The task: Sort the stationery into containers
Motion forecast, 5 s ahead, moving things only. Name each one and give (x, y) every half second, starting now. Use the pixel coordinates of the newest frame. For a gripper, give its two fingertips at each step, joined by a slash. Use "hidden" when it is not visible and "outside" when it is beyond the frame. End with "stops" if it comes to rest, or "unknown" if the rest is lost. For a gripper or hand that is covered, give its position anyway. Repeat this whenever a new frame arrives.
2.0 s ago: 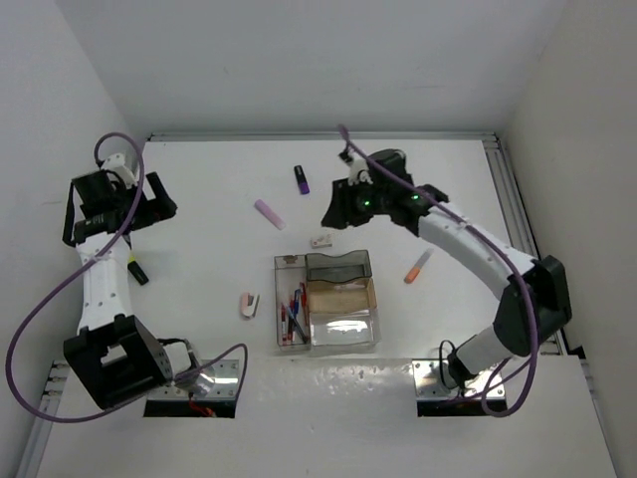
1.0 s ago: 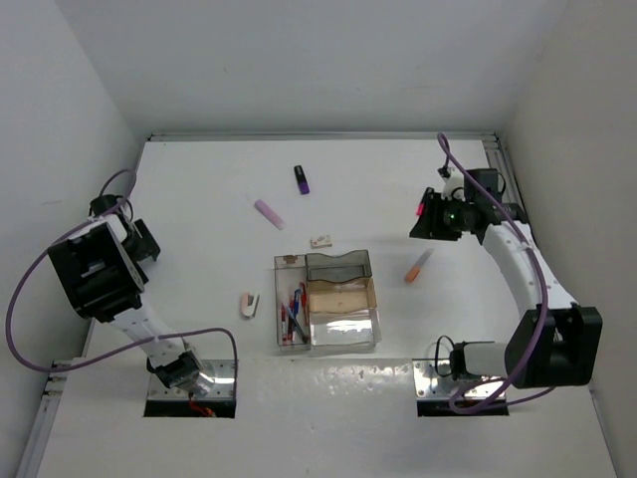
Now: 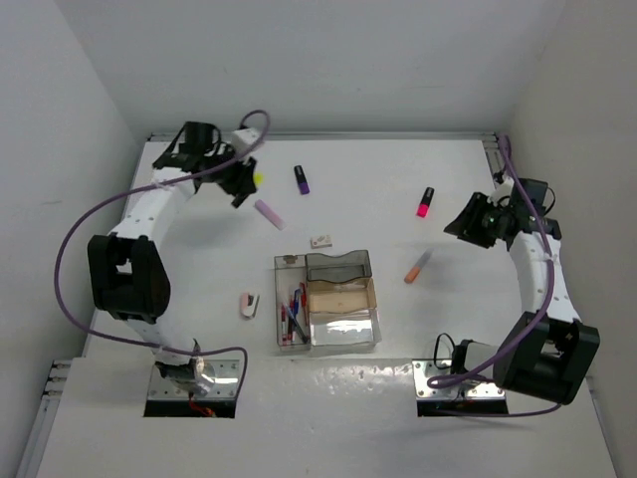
yellow and black highlighter: (247, 190) (316, 245) (333, 263) (334, 268) stops
purple and black highlighter: (302, 179) (302, 179) (302, 179) (302, 179) (302, 179) (302, 179) (302, 179) (305, 176) (326, 156) (359, 145) (369, 162)
robot's left gripper: (250, 185)/(256, 191) (337, 247)/(337, 256) (341, 263)/(340, 273) (333, 193)/(344, 220) (277, 170)/(307, 174) (281, 181)/(310, 182) (292, 184)/(311, 185) (300, 189)/(308, 189) (327, 132)/(336, 134) (354, 160)/(363, 164) (365, 168)/(373, 173)
robot's right gripper: (447, 229)/(458, 235) (451, 235)/(461, 242) (451, 235)/(460, 243) (449, 236)/(458, 244) (448, 236)/(457, 244) (448, 238)/(457, 246) (447, 240)/(455, 248) (445, 236)/(453, 244) (416, 166)/(425, 171) (383, 137)/(391, 142) (378, 144)/(382, 147)

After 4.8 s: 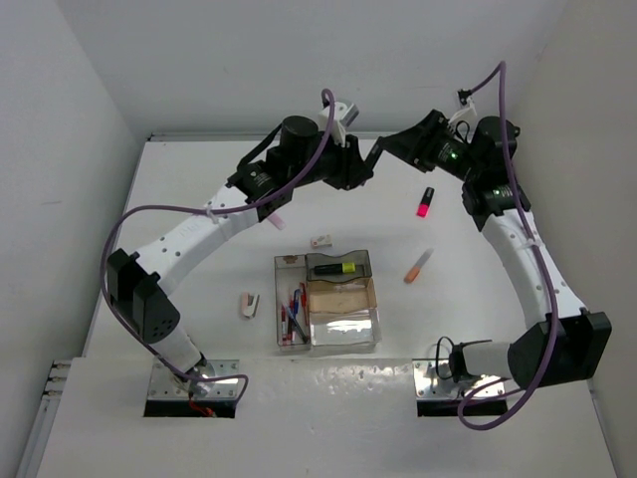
purple and black highlighter: (369, 161) (369, 162) (372, 163) (356, 223) (345, 276) (344, 269) (343, 262) stops
robot's left gripper: (364, 167)/(373, 171) (364, 169)/(372, 173) (361, 169)/(378, 179) (214, 146)/(239, 136) (205, 166)/(230, 158) (206, 170)/(231, 162) (208, 170)/(233, 163) (207, 174)/(232, 166) (202, 168)/(228, 161) (201, 167)/(229, 159) (200, 174)/(228, 166)
robot's right gripper: (380, 140)/(388, 146) (377, 146)/(379, 147) (370, 153)/(372, 154) (351, 215)/(353, 212) (336, 280)/(335, 276) (333, 268)/(332, 264) (336, 266)/(335, 263) (337, 271)/(331, 257) (376, 178)/(391, 172) (413, 187)/(434, 194) (423, 195)/(439, 200)

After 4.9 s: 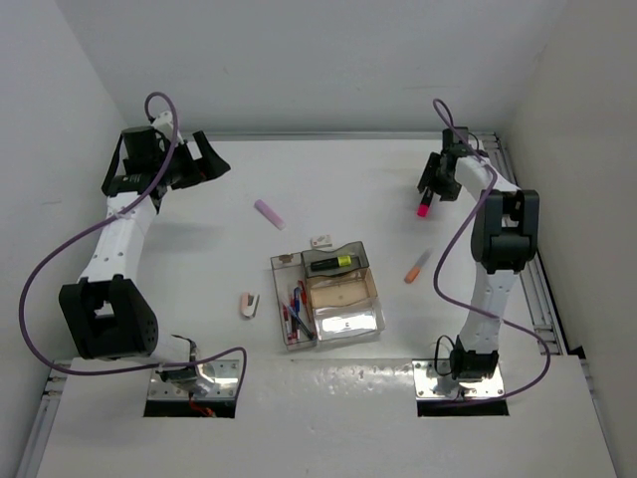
pink and black highlighter: (425, 202) (427, 202) (413, 197) (370, 211) (336, 249) (338, 268) stops
pastel lilac highlighter: (270, 214) (270, 214) (270, 214) (270, 214) (270, 214) (270, 214) (270, 214) (270, 214) (270, 214) (272, 211) (284, 199)
robot's left gripper: (200, 174)/(228, 166) (197, 175)/(224, 166) (189, 182)/(214, 169) (211, 177)/(232, 173) (213, 177)/(236, 178) (208, 184)/(236, 181) (249, 203)/(281, 200) (261, 211)/(291, 207) (265, 220)/(291, 216) (270, 220)/(285, 219) (275, 224)/(282, 226)
robot's right gripper: (423, 192)/(440, 199) (423, 201)/(436, 205) (424, 202)/(430, 204) (353, 202)/(356, 196) (339, 253)/(337, 246) (342, 268)/(337, 252) (353, 222)/(361, 207) (383, 227)/(395, 218) (388, 224)/(400, 216) (389, 227)/(401, 220) (394, 239)/(406, 233)

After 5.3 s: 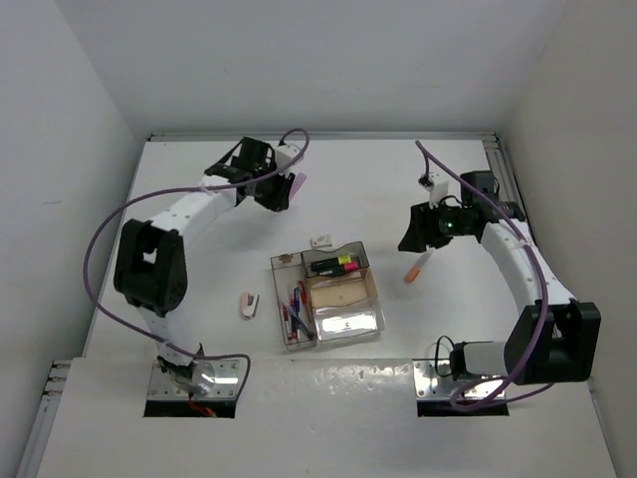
pastel lilac highlighter: (294, 189) (346, 253) (354, 278) (346, 293) (340, 298) (340, 298) (340, 298) (340, 298) hidden hidden (340, 294)
orange highlighter with clear cap: (418, 266) (418, 266) (418, 266) (418, 266) (418, 265) (410, 257) (357, 223) (347, 291) hidden hidden (344, 301)
robot's left gripper: (282, 202)/(289, 207) (340, 262)/(341, 271) (339, 282)/(340, 290) (331, 288)/(333, 304) (340, 212)/(349, 236) (265, 187)/(282, 199) (234, 211)/(251, 218) (220, 231)/(242, 235) (233, 269)/(254, 274) (244, 287)/(263, 290) (236, 294)/(261, 297)
robot's right gripper: (400, 247)/(413, 242) (424, 250)/(439, 253) (425, 255)/(438, 264) (418, 256)/(431, 266) (413, 258)/(426, 265) (411, 261)/(416, 262) (354, 227)/(356, 222) (348, 294)/(346, 289) (350, 300)/(348, 295) (350, 300)/(345, 288) (346, 284)/(343, 267)

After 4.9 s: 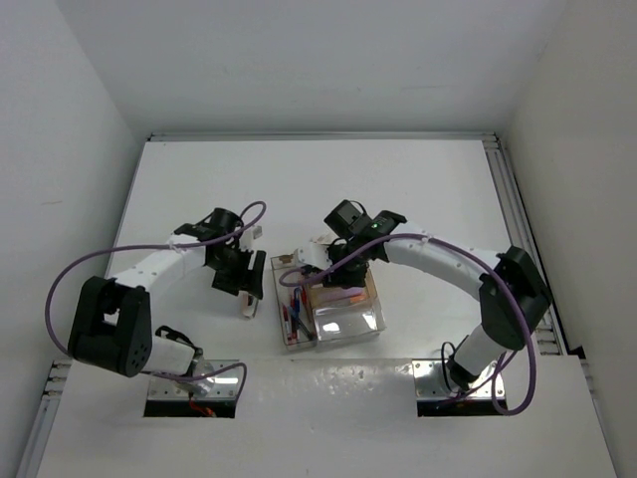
small pink stapler: (249, 305) (249, 305) (248, 304) (236, 298) (233, 252) (276, 218) hidden hidden hidden hidden hidden
robot's left gripper: (239, 294)/(262, 297) (238, 303)/(266, 307) (234, 308)/(261, 310) (230, 300)/(245, 299) (227, 251)/(238, 252) (275, 209)/(282, 220) (294, 218)/(299, 231) (292, 213)/(298, 226) (294, 214)/(300, 227) (293, 213)/(299, 226) (272, 192)/(297, 221)
robot's right gripper: (344, 285)/(341, 268) (349, 280)/(348, 263) (354, 275)/(354, 258) (350, 272)/(351, 255) (332, 238)/(343, 227) (311, 199)/(325, 198) (299, 206)/(317, 199) (297, 219)/(312, 213) (293, 216)/(303, 213) (292, 219)/(297, 217) (294, 215)/(298, 212)

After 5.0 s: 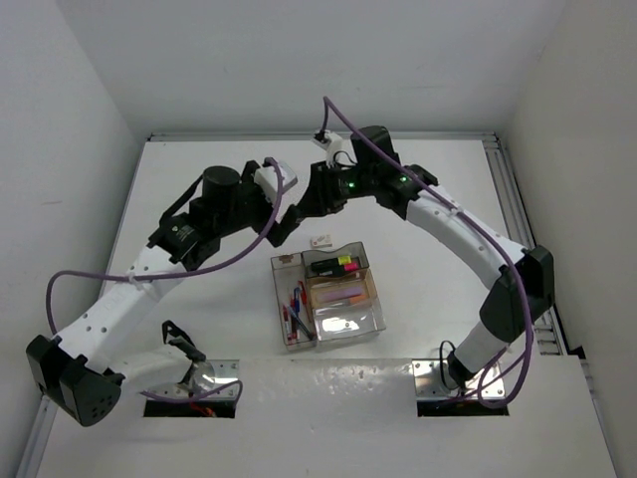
small pink stapler: hidden hidden (315, 238) (314, 237) (313, 236) (313, 240) (320, 297) hidden hidden hidden hidden
robot's left gripper: (271, 191)/(297, 220) (282, 192)/(293, 215) (304, 210)/(305, 229) (315, 227)/(313, 247) (315, 234)/(314, 248) (314, 236)/(314, 243) (315, 294)/(319, 301) (331, 309)/(335, 317) (341, 311)/(344, 320) stops
robot's right gripper: (295, 213)/(300, 211) (324, 216)/(326, 214) (320, 237)/(320, 232) (319, 237)/(320, 232) (317, 241)/(318, 236) (319, 243)/(322, 226) (366, 201)/(381, 187) (393, 206)/(411, 199) (405, 205)/(424, 200) stops

